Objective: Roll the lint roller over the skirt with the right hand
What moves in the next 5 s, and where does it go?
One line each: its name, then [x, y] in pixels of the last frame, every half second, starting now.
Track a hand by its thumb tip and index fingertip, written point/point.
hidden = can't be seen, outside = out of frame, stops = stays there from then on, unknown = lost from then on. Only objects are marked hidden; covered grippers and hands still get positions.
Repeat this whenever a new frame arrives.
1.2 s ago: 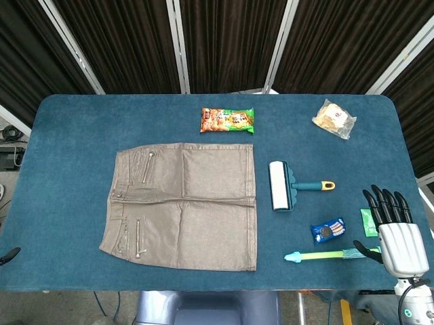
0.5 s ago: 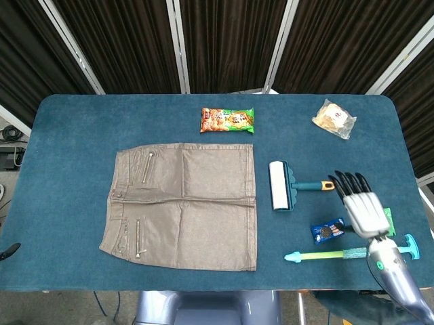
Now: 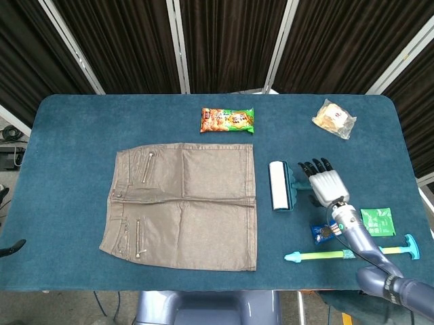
teal lint roller: [292, 186] [292, 186] [290, 184] [284, 178] [248, 193] [211, 225] [210, 229] [234, 211] [232, 218] [215, 238] [230, 226]
right robot hand: [310, 196]/[299, 163] [302, 189]/[296, 167] [305, 186]/[301, 171] [302, 180]/[297, 169] [267, 190]/[261, 179] [225, 216]/[218, 209] [221, 220]/[214, 213] [245, 203]/[239, 197] [243, 209]/[237, 203] [224, 226]/[217, 221] [239, 216]/[233, 210]

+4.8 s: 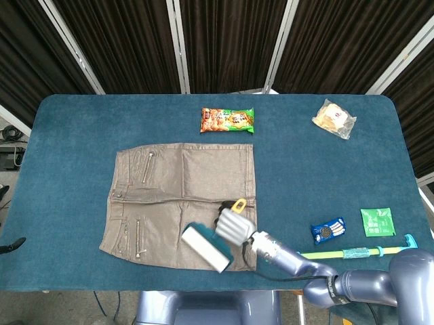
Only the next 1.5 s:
teal lint roller: [214, 239] [254, 207] [286, 188] [294, 184]
right robot hand: [222, 227]/[216, 221] [264, 198]/[259, 192] [298, 184]/[293, 173] [304, 180]/[298, 158]

